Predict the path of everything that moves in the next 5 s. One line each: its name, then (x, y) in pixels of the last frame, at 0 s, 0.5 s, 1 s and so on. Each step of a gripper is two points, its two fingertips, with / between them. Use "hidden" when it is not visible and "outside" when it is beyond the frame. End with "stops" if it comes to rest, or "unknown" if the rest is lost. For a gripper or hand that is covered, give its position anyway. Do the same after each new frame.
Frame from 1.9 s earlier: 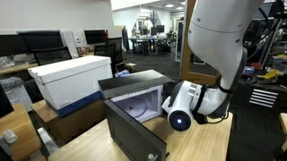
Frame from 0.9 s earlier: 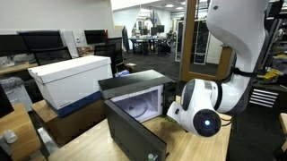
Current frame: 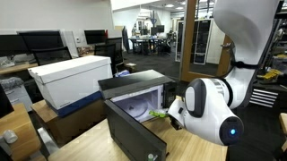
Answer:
green and clear plastic bag: (160, 113) (156, 114) (149, 114) (148, 106) (144, 100) (142, 100) (142, 100) stops
gripper: (168, 112)/(168, 113) (165, 112)/(165, 113) (157, 114)/(157, 116) (159, 104)/(159, 105) (153, 100)/(153, 101) (148, 100)/(148, 101) (147, 97)/(147, 99) (148, 100)/(148, 101) (146, 101)/(146, 102) (142, 100)/(142, 101) (141, 98)/(141, 99)

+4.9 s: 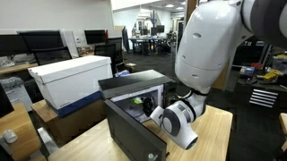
green and clear plastic bag: (139, 100) (140, 98) (138, 104) (137, 110) stops
gripper: (141, 99)/(141, 100) (140, 95)/(140, 96) (142, 96)/(142, 102) (146, 101)/(146, 114) (151, 103)/(151, 117) (153, 103)/(153, 117) (151, 105)/(151, 113) (150, 108)/(150, 108) (149, 108)/(149, 108) (148, 108)/(148, 109) (146, 109)/(146, 110)

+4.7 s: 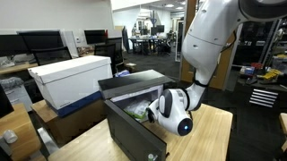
gripper: (147, 109)/(147, 109) (145, 110)/(145, 110) (140, 110)/(140, 110) (138, 107)/(138, 107) (139, 105)/(138, 106) (144, 104)/(141, 111) (155, 104)/(149, 117) (165, 101)/(158, 113) (171, 96)/(161, 105) (164, 86)/(150, 93) (160, 87)/(145, 93)

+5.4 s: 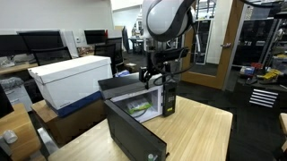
black microwave door: (134, 137) (134, 137) (134, 137) (134, 137) (134, 137) (134, 137) (134, 137) (136, 133) (143, 123) (141, 118) (139, 113)
gripper: (164, 83)/(148, 88) (172, 85)/(158, 92) (175, 92)/(163, 101) (162, 106)/(154, 123) (147, 119)/(144, 137) (148, 130)/(148, 135) (139, 143)/(139, 144) (144, 147)/(144, 148) (149, 120)/(149, 121) (156, 94)/(156, 95) (159, 94)/(159, 94)

